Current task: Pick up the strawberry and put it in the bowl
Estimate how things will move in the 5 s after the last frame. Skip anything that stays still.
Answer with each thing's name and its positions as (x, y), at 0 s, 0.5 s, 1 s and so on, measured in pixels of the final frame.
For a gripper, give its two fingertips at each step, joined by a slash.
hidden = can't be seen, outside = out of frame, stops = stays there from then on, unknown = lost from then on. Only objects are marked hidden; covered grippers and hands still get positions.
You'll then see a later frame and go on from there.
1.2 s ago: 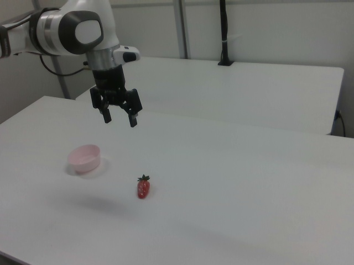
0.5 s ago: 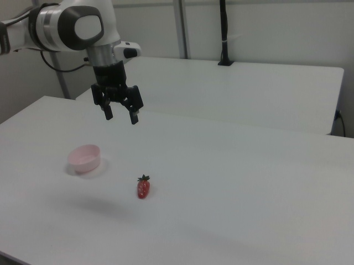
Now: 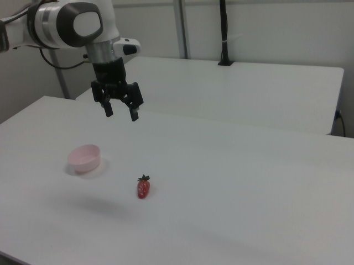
red strawberry: (143, 187) (143, 187) (143, 187) (143, 187) (143, 187) (141, 187) (127, 172) (104, 147) (92, 143) (88, 153) (87, 157)
gripper: (135, 119)/(112, 116) (135, 119)/(112, 116) (142, 126)/(118, 124) (151, 150)/(127, 150) (154, 183)/(130, 183) (149, 191)/(134, 192) (150, 183)/(139, 183) (124, 141)/(114, 140) (86, 154)/(76, 153) (91, 151)/(73, 150) (111, 128)/(91, 126)

